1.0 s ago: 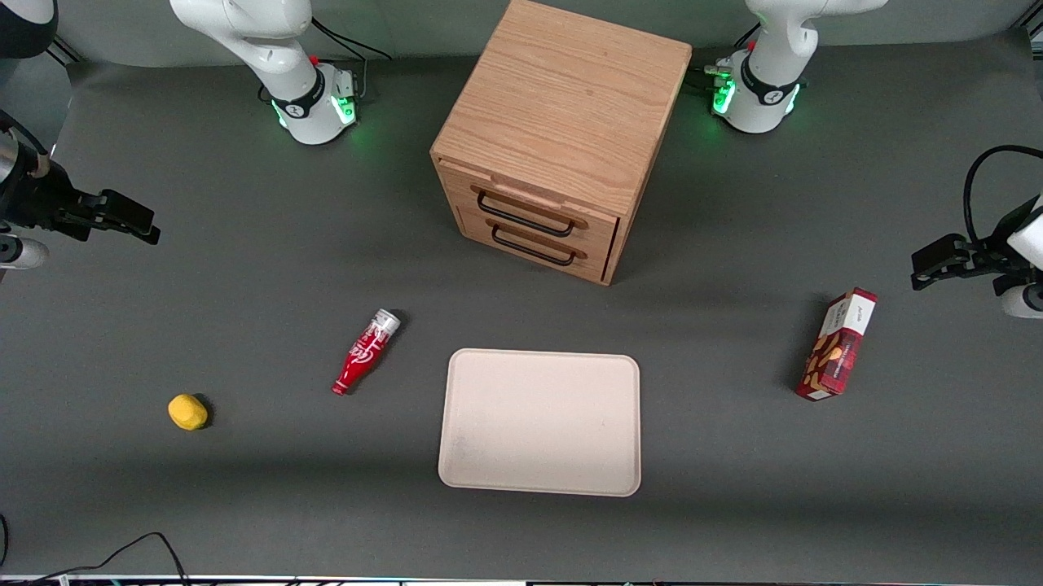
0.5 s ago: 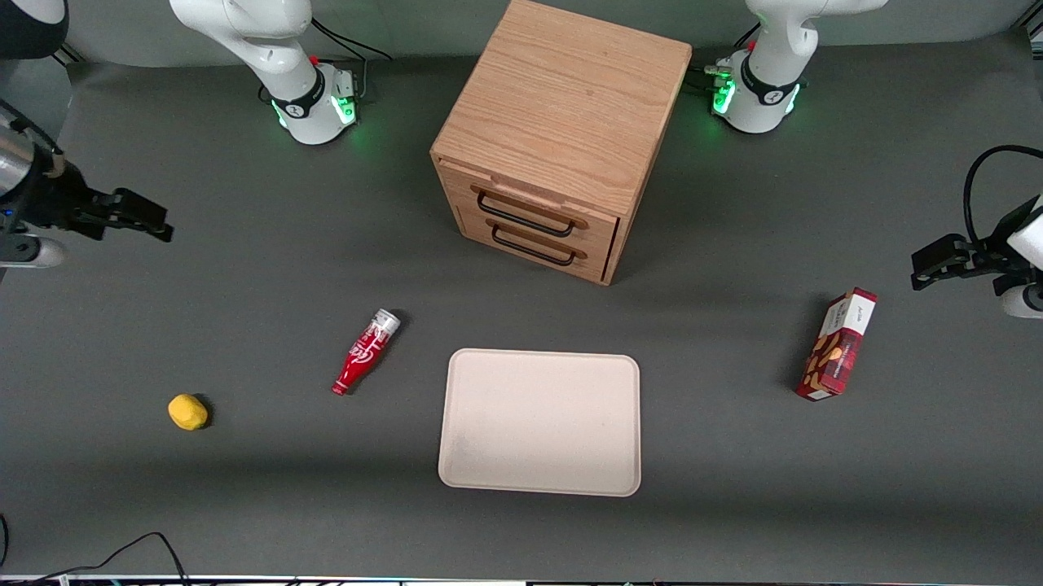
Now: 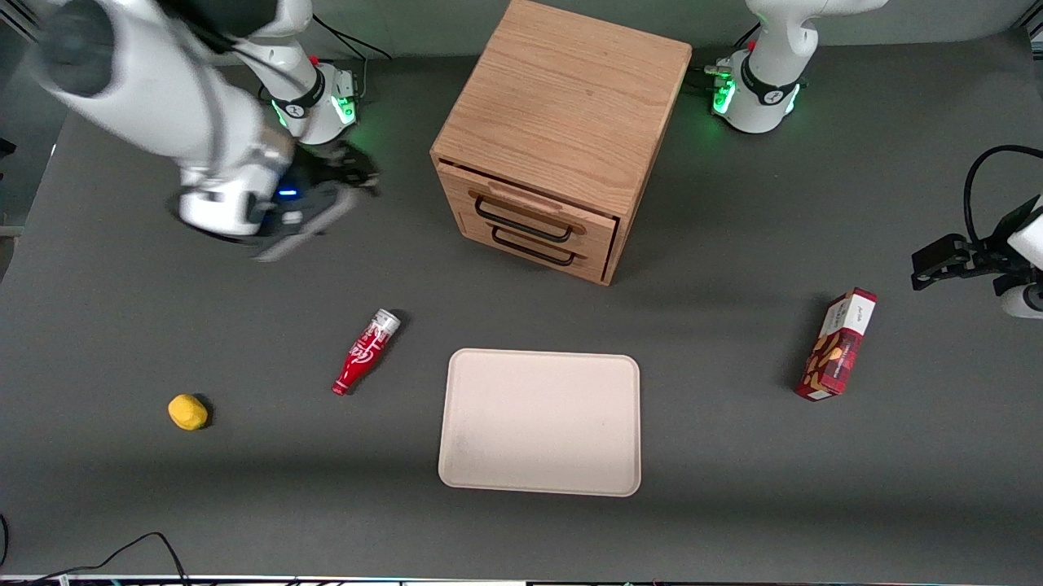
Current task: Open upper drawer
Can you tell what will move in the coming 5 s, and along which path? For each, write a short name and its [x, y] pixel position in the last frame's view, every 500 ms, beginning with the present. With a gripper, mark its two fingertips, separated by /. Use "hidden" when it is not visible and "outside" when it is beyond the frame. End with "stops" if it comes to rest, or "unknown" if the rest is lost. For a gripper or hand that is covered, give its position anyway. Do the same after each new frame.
wooden upper drawer with black handle: [546, 160] [544, 163] [544, 163] [544, 164] [538, 177] [525, 208] [513, 237] [504, 256] [500, 265] stops
gripper: [324, 228]/[375, 193] [465, 222]/[498, 175] [485, 257]/[509, 209] [495, 266]/[516, 218] [496, 290]/[517, 244] [471, 329]/[495, 283] [453, 360]/[482, 315] [437, 377]/[470, 333] [433, 383]/[468, 341] [436, 371]/[471, 328] [324, 373]/[372, 328]

